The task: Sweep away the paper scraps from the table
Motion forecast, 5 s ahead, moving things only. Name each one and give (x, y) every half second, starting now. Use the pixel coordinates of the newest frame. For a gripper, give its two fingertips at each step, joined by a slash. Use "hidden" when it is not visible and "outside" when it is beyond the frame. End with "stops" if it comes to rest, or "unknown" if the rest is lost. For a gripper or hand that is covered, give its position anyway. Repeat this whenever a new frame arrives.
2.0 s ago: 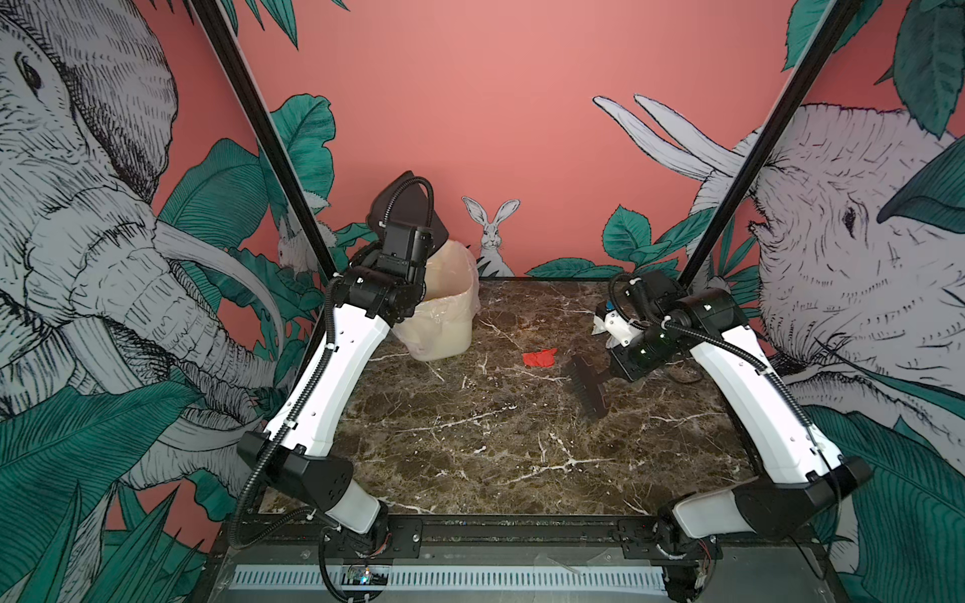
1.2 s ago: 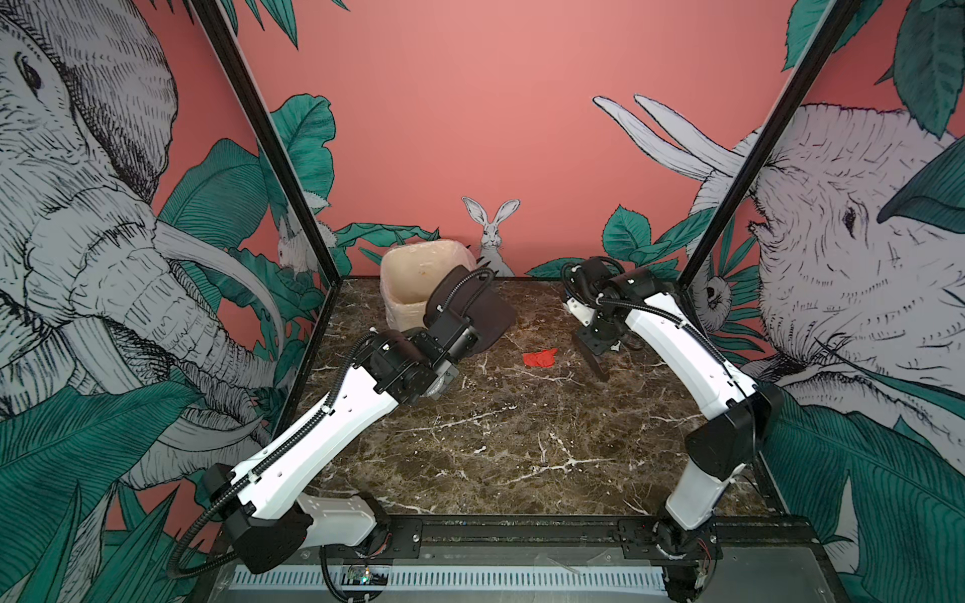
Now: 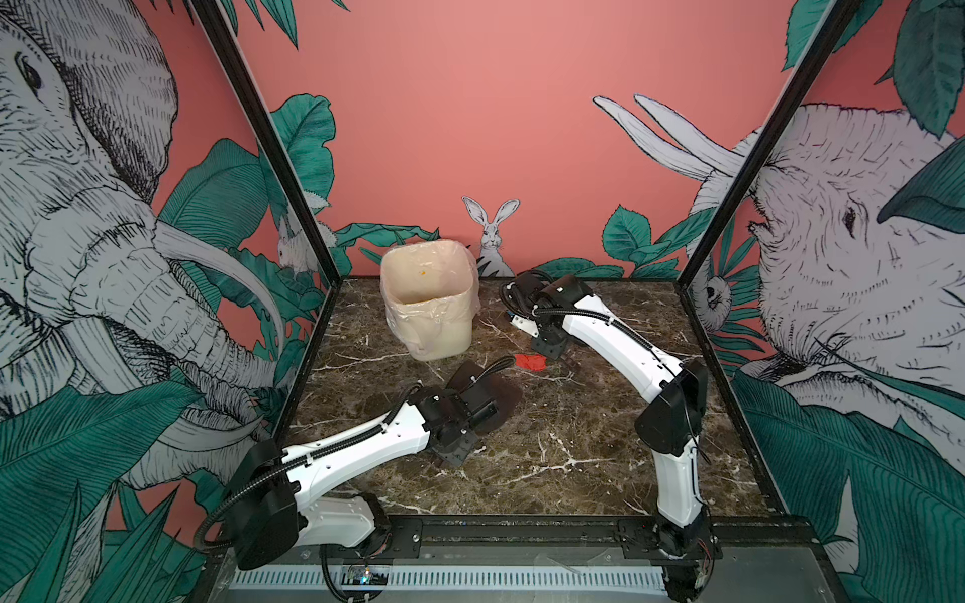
dark brown dustpan: (482, 401) (482, 412) (481, 417) (482, 424) stops
dark brown hand brush: (549, 351) (535, 356) (524, 356) (519, 369) (520, 380) (520, 378) (518, 378) (510, 388) (515, 393) (516, 405) (522, 412)
red paper scrap: (529, 360) (517, 365) (517, 366) (516, 381) (513, 395) (513, 399) (514, 399) hidden hidden hidden hidden
left gripper: (446, 448)/(457, 452) (447, 457)/(458, 462) (447, 462)/(457, 466) (446, 468)/(457, 472) (450, 468)/(460, 472) (451, 468)/(461, 473) (451, 469)/(460, 475) stops
right gripper: (546, 347)/(555, 351) (532, 353)/(541, 357) (520, 353)/(529, 356) (515, 366)/(524, 369) (517, 377)/(526, 380) (517, 374)/(526, 377) (515, 373)/(524, 376) (513, 381)/(522, 385) (515, 387)/(524, 392) (516, 398)/(525, 402) (520, 403)/(529, 407)

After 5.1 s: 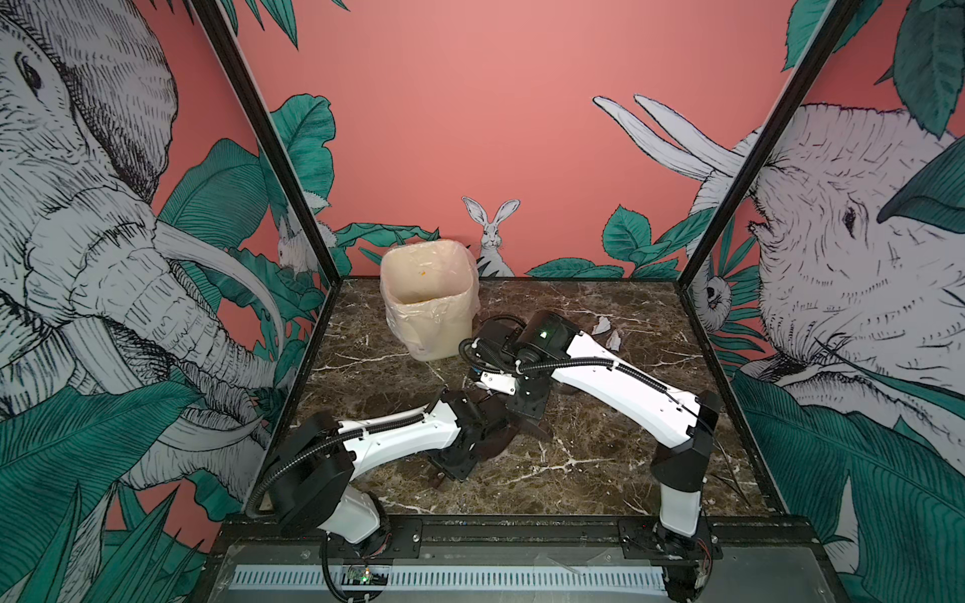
dark brown dustpan: (482, 428) (488, 413) (488, 422) (488, 425) (488, 425) (488, 424) (492, 401) (490, 359) (455, 332) (407, 306) (389, 280)
dark brown hand brush: (525, 413) (547, 381) (544, 371) (529, 362) (513, 386) (528, 387) (558, 372) (574, 384) (567, 380) (573, 384) (584, 393)
red paper scrap: hidden (516, 387) (516, 383) (516, 383) hidden (482, 433) hidden (490, 357) (454, 338) (407, 317) (391, 289)
left gripper: (443, 467)/(452, 473) (448, 457)/(457, 463) (449, 461)/(458, 467) (451, 460)/(460, 466) (449, 458)/(458, 464) (448, 457)/(457, 463) (455, 442)/(464, 448) (451, 418)/(461, 424) (416, 389)/(427, 393) (377, 357)/(388, 360) (362, 326)/(372, 329)
right gripper: (522, 403)/(531, 407) (571, 369)/(577, 377) (548, 361)/(556, 366) (525, 353)/(534, 357) (514, 374)/(523, 378) (543, 368)/(550, 374) (577, 357)/(584, 365) (600, 371)/(605, 380) (597, 366)/(602, 375) (606, 374)/(609, 383) (615, 381)/(618, 390)

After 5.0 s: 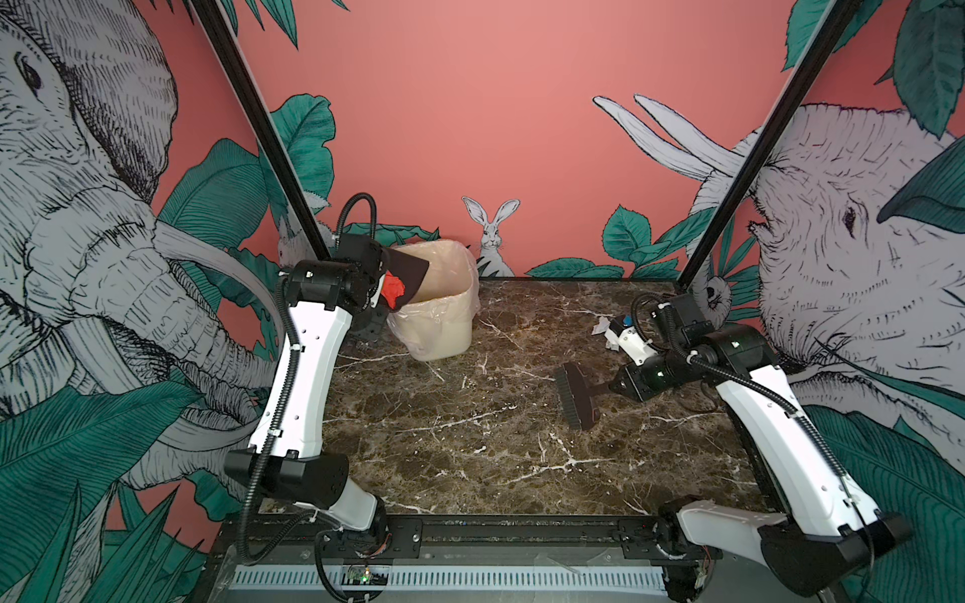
dark brown dustpan: (389, 280) (394, 268) (394, 273) (404, 270) (414, 262) (416, 256) (439, 234) (506, 273) (523, 331) (527, 357) (520, 378)
dark brown hand brush: (584, 393) (587, 396) (583, 398) (581, 397) (581, 396) (581, 396) (603, 385) (634, 364) (639, 346) (632, 341) (619, 343)
left gripper: (362, 326)/(372, 329) (368, 308)/(378, 311) (369, 307)/(379, 311) (372, 297)/(381, 303) (374, 282)/(381, 290) (374, 273)/(380, 282) (395, 272)/(404, 280) (464, 326)/(474, 332) (481, 381)/(492, 387) (486, 399)/(496, 405) (479, 415)/(488, 421)
right gripper: (615, 381)/(618, 390) (618, 383)/(621, 392) (616, 384)/(619, 393) (614, 382)/(618, 391) (614, 381)/(617, 390) (614, 381)/(617, 390) (627, 373)/(632, 383) (638, 354)/(645, 362) (633, 334)/(640, 340) (623, 330)/(632, 336) (611, 333)/(620, 339)

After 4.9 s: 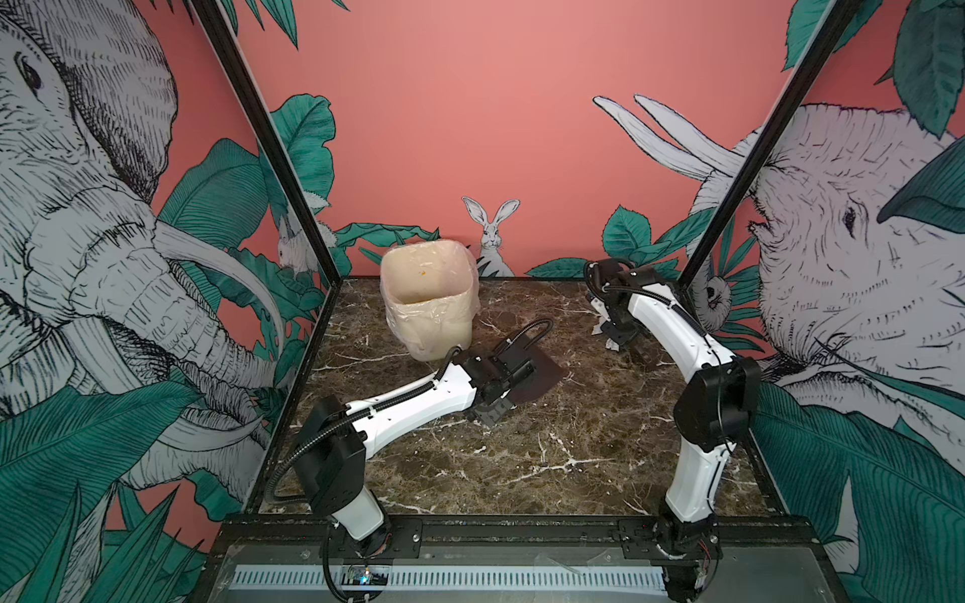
dark brown dustpan: (522, 372) (511, 403) (516, 412) (510, 419) (507, 416) (507, 414) (508, 410) (508, 389) (504, 356) (480, 329) (424, 305)
dark brown hand brush: (627, 341) (587, 351) (567, 374) (553, 362) (543, 366) (540, 376) (549, 381) (576, 363) (579, 372) stops
white paper scrap: (612, 342) (574, 357) (535, 384) (534, 384) (534, 384) (529, 393) hidden (508, 368) (507, 345) (481, 327) (424, 308)
left gripper: (481, 410)/(490, 416) (472, 433)/(481, 440) (475, 439)/(484, 446) (469, 445)/(478, 452) (466, 442)/(475, 449) (465, 441)/(475, 449) (464, 440)/(473, 448) (466, 430)/(477, 436) (455, 407)/(466, 413) (436, 387)/(446, 393) (388, 357)/(398, 362)
right gripper: (618, 330)/(627, 336) (582, 345)/(591, 351) (565, 362)/(574, 368) (549, 353)/(558, 357) (540, 359)/(549, 363) (541, 364)/(550, 369) (555, 363)/(564, 369) (593, 353)/(599, 360) (599, 359)/(605, 366) stops

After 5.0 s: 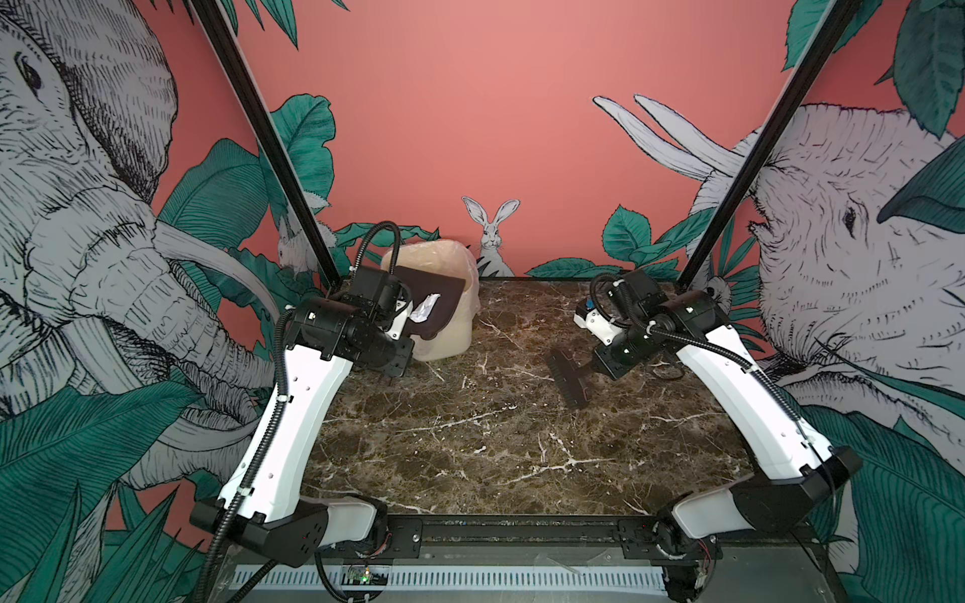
dark brown dustpan: (424, 305) (389, 276) (389, 266) (400, 269) (405, 274) (415, 267) (416, 250) (443, 218) (502, 281) (523, 337) (521, 372)
dark brown hand brush: (574, 375) (573, 380) (576, 388) (574, 392) (573, 391) (573, 390) (577, 388) (604, 360) (626, 334) (623, 316) (605, 321)
white paper scrap: (424, 308) (388, 285) (390, 277) (409, 288) (416, 294) hidden hidden hidden hidden hidden hidden
left gripper: (388, 357)/(398, 362) (359, 323)/(369, 326) (362, 305)/(372, 309) (373, 302)/(382, 308) (375, 297)/(384, 303) (377, 280)/(383, 288) (373, 266)/(379, 275) (391, 258)/(398, 267) (458, 336)/(468, 343) (483, 392)/(493, 398) (482, 422)/(493, 428)
right gripper: (600, 360)/(605, 369) (603, 365)/(608, 374) (604, 371)/(609, 380) (603, 372)/(607, 381) (602, 371)/(606, 380) (602, 371)/(606, 380) (604, 368)/(609, 377) (619, 350)/(625, 359) (622, 324)/(630, 329) (615, 308)/(624, 313) (599, 314)/(608, 318)

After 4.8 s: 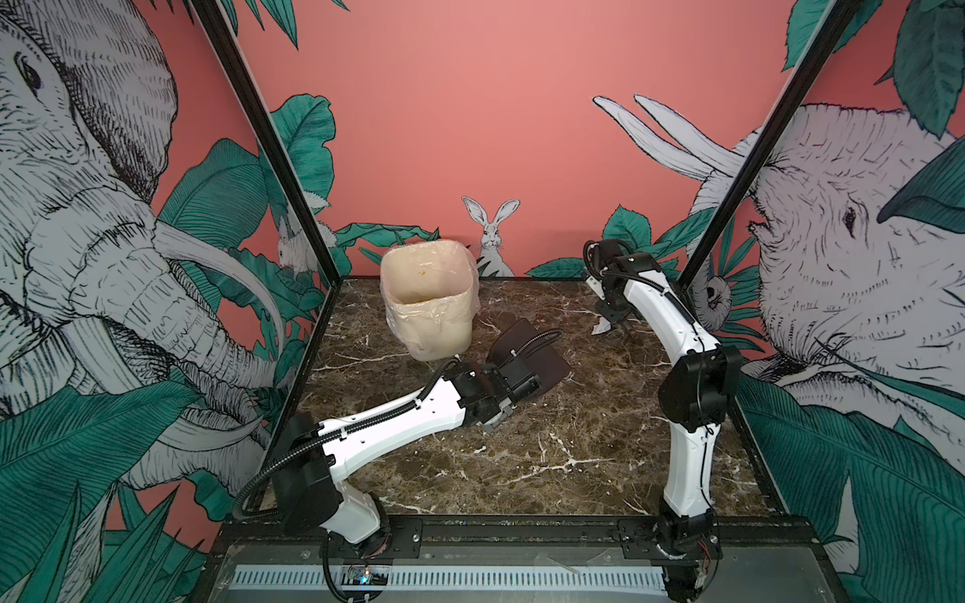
dark brown dustpan: (526, 363) (514, 384) (517, 401) (520, 418) stops
dark brown hand brush: (615, 317) (590, 327) (582, 343) (574, 358) (569, 368) (566, 373) (565, 383) (567, 387) (558, 396) stops
white paper scrap: (602, 326) (582, 339) (573, 357) (565, 375) (558, 386) (554, 389) (547, 395) (544, 398) hidden hidden hidden
left gripper: (485, 415)/(496, 421) (478, 434)/(488, 440) (477, 443)/(487, 450) (477, 453)/(486, 460) (477, 455)/(486, 463) (478, 450)/(487, 458) stops
right gripper: (608, 309)/(617, 314) (585, 321)/(594, 326) (576, 334)/(585, 339) (567, 347)/(575, 352) (561, 355)/(570, 361) (560, 358)/(569, 364) (559, 364)/(568, 370) stops

